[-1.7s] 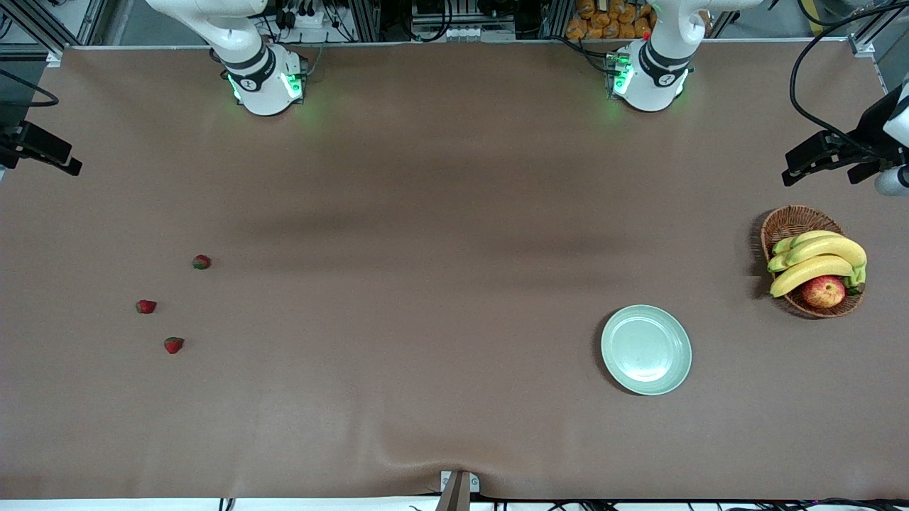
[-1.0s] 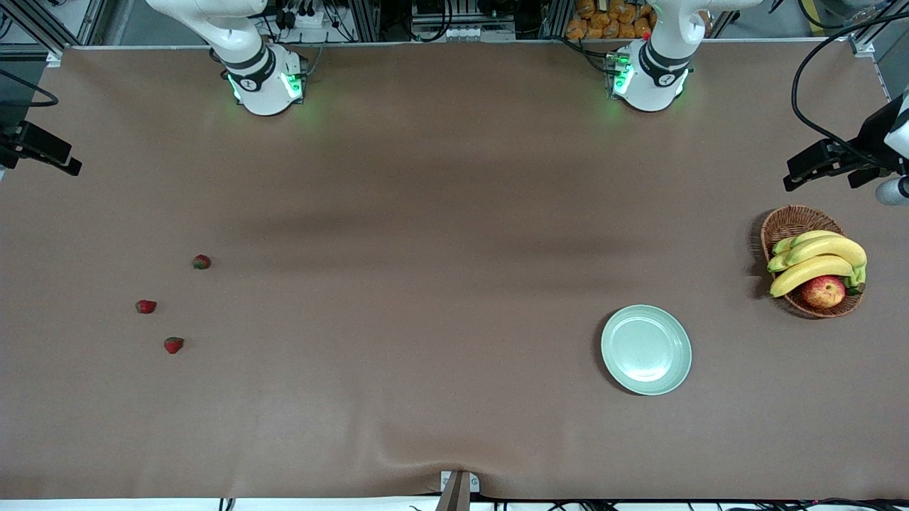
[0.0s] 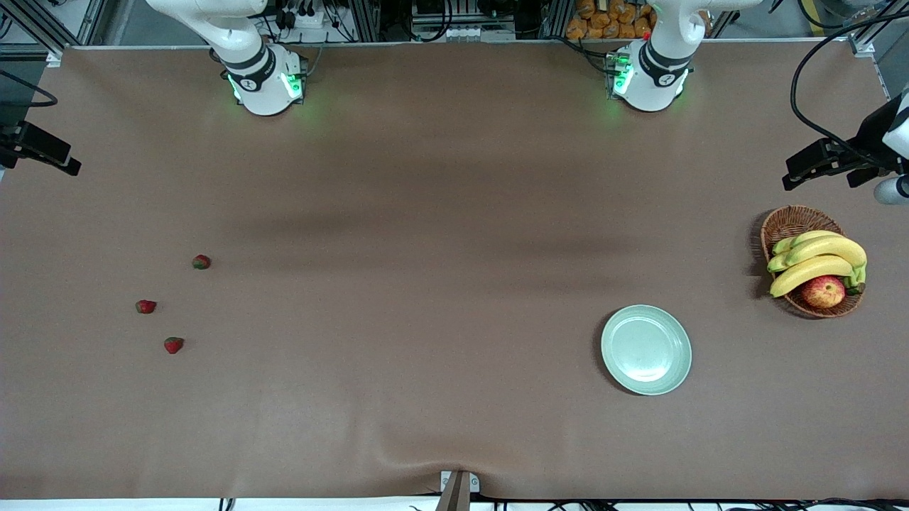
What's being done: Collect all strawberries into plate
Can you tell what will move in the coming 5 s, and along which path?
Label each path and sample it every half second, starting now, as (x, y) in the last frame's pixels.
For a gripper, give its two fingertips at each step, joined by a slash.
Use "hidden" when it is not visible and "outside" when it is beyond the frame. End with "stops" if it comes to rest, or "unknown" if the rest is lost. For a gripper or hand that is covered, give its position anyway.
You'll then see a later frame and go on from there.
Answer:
robot's left gripper: (787, 185)/(848, 181) (785, 185)/(846, 181) (784, 186)/(845, 182) (783, 186)/(844, 182) (781, 186)/(842, 182) (779, 188)/(838, 184) (776, 189)/(836, 185) (774, 191)/(833, 187) stops
robot's right gripper: (20, 164)/(77, 170) (20, 164)/(77, 170) (20, 164)/(77, 170) (20, 164)/(77, 170) (21, 164)/(78, 171) (64, 216)/(114, 223) (114, 233)/(156, 240) (146, 235)/(183, 236) (176, 239)/(212, 239) (180, 252)/(215, 252) (181, 258)/(216, 258)

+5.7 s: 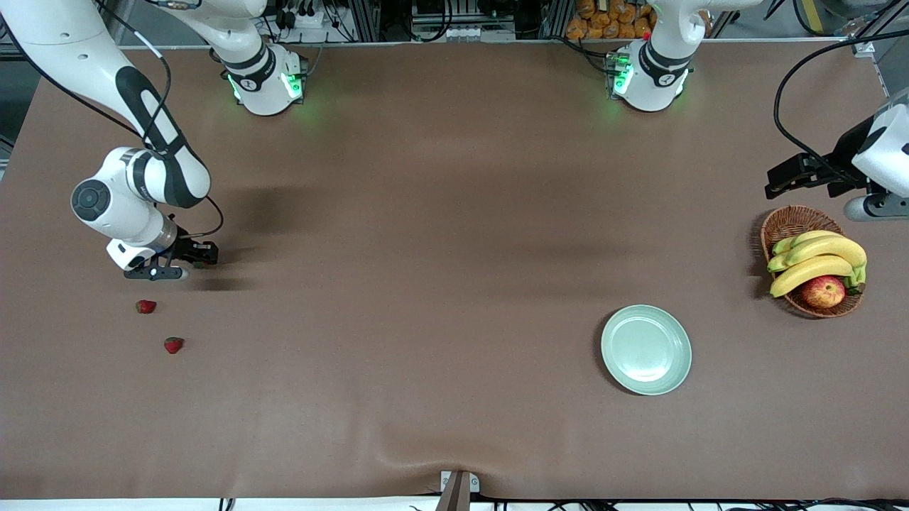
red strawberry: (202, 263) (202, 263) (182, 265) (196, 280) (277, 294) (365, 297) hidden hidden hidden (474, 291) (470, 291)
robot's left gripper: (769, 194)/(829, 191) (770, 194)/(829, 191) (770, 194)/(829, 191) (770, 194)/(829, 191) (770, 194)/(829, 191) (767, 196)/(826, 193) (757, 200)/(814, 197) (743, 211)/(796, 210) (717, 225)/(770, 226) (701, 235)/(752, 236) (670, 257)/(720, 256)
robot's right gripper: (193, 259)/(214, 259) (197, 260)/(209, 260) (179, 262)/(192, 261) (184, 280)/(199, 277) (278, 295)/(292, 289) (382, 296)/(394, 289) (465, 274)/(476, 265) (469, 283)/(479, 275) (469, 285)/(479, 277) (454, 299)/(481, 275) (390, 326)/(427, 304)

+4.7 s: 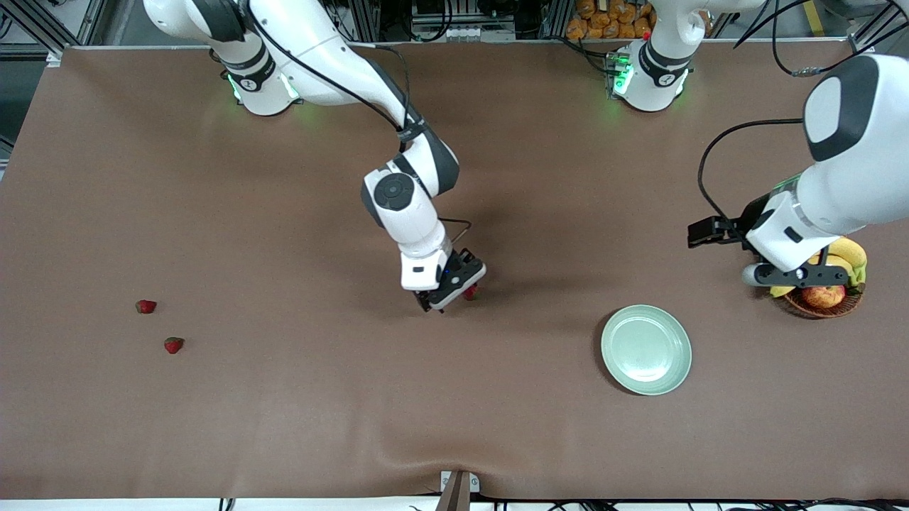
robot's left gripper: (692, 242)/(743, 243) (653, 267)/(702, 265) (602, 288)/(649, 287) (545, 293)/(591, 296) (510, 299)/(554, 302) (472, 293)/(513, 296) (456, 295)/(495, 298) (452, 293)/(488, 295) (454, 292)/(485, 294) stops
robot's right gripper: (442, 309)/(472, 285) (330, 338)/(370, 321) (217, 332)/(259, 322) (152, 323)/(192, 312) (141, 337)/(179, 321) (146, 347)/(182, 325) (145, 350)/(181, 327) (142, 361)/(179, 337) (154, 360)/(189, 337) stops

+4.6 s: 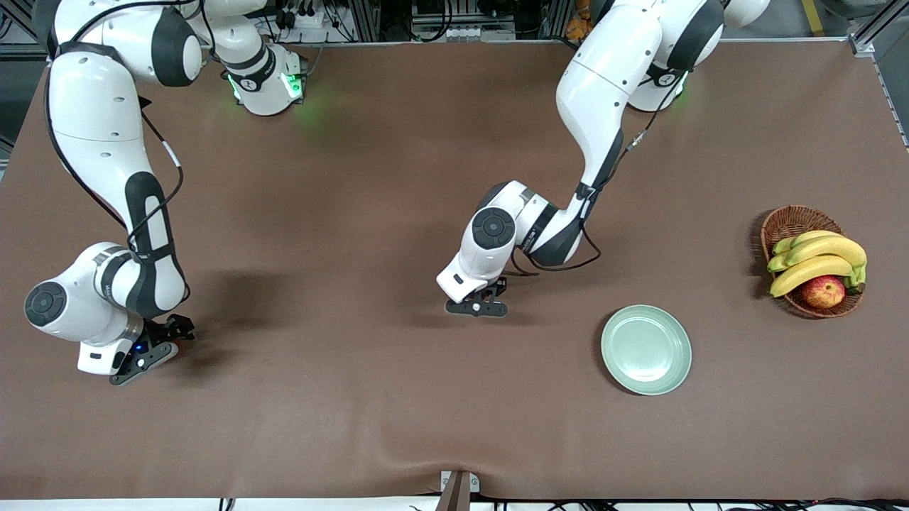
red strawberry: hidden hidden hidden hidden (187, 353) (283, 346) (381, 336) (444, 320) (477, 310) (489, 309) (491, 311)
robot's left gripper: (457, 291)/(482, 293) (461, 292)/(478, 293) (461, 292)/(479, 293) (464, 293)/(476, 294) (479, 299)/(493, 300) (550, 316)/(564, 317) (619, 329)/(634, 330) (651, 339)/(665, 341) (658, 349)/(672, 351) (647, 348)/(686, 354) (633, 342)/(675, 349)
robot's right gripper: (154, 358)/(189, 336) (157, 357)/(188, 337) (170, 350)/(182, 343) (171, 350)/(182, 341) (184, 355)/(195, 345) (302, 348)/(308, 335) (389, 342)/(395, 329) (455, 325)/(462, 312) (489, 310)/(496, 299) (481, 330)/(498, 305) (380, 365)/(412, 338)

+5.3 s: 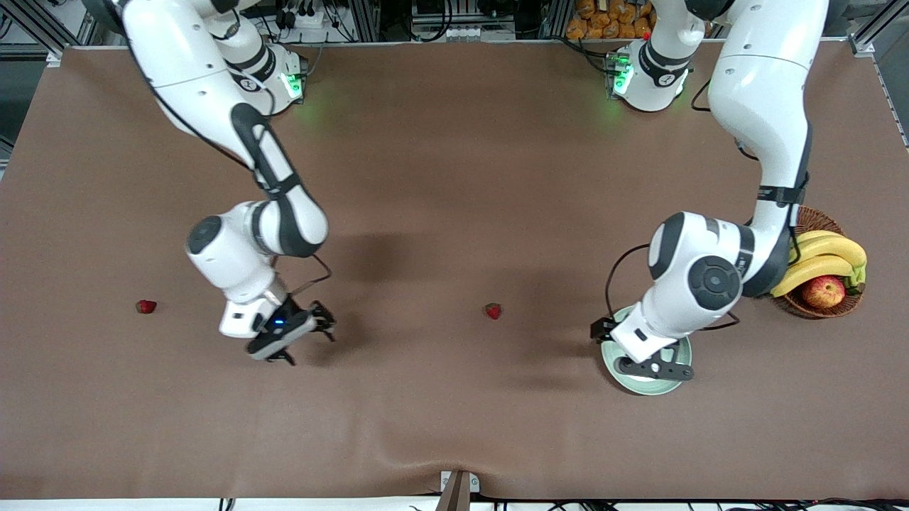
robot's left gripper: (602, 339)/(645, 344) (549, 322)/(591, 328) (507, 316)/(547, 322) (478, 317)/(516, 322) (476, 314)/(512, 319) (478, 312)/(508, 316) (479, 311)/(505, 314) (486, 312)/(498, 313) (494, 312)/(505, 313) (548, 325)/(561, 326) (615, 338)/(628, 340)
robot's right gripper: (295, 362)/(331, 340) (203, 333)/(239, 317) (171, 315)/(203, 294) (124, 318)/(156, 288) (122, 318)/(147, 284) (133, 321)/(151, 285) (133, 317)/(148, 282) (134, 319)/(149, 284) (135, 318)/(149, 285) (143, 311)/(148, 299) (137, 322)/(142, 310)

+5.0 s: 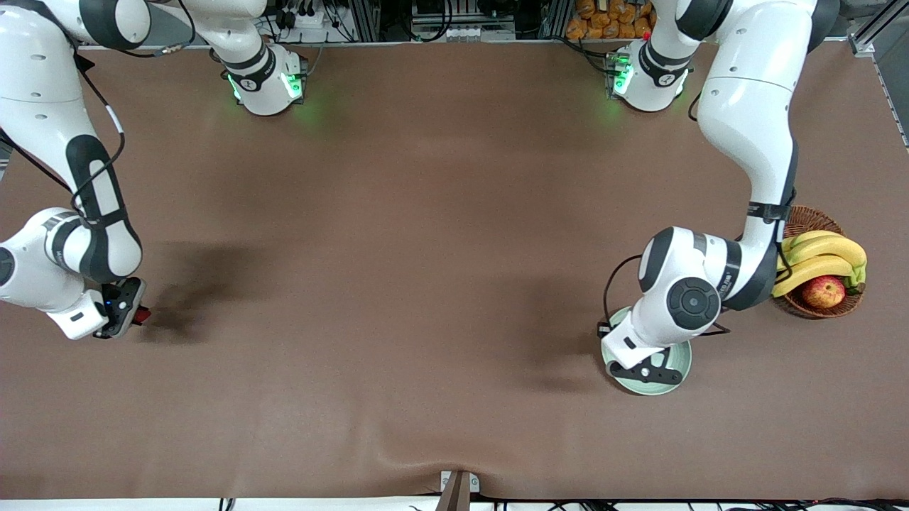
red strawberry: (141, 315) (160, 332) (264, 345) (379, 326) (420, 317) (442, 316) stops
robot's left gripper: (616, 338)/(629, 340) (646, 345)/(668, 348) (633, 344)/(676, 349) (624, 342)/(668, 347) (595, 331)/(638, 335) (562, 322)/(604, 323) (518, 311)/(559, 314) (486, 308)/(527, 315) (453, 304)/(491, 314) (434, 300)/(471, 312) (432, 308)/(462, 319)
robot's right gripper: (136, 322)/(142, 310) (153, 344)/(160, 331) (261, 355)/(265, 342) (381, 333)/(386, 321) (427, 318)/(433, 305) (388, 347)/(410, 315) (310, 343)/(340, 310) (205, 309)/(240, 279) (159, 260)/(197, 241) (150, 209)/(194, 205) (105, 180)/(153, 180)

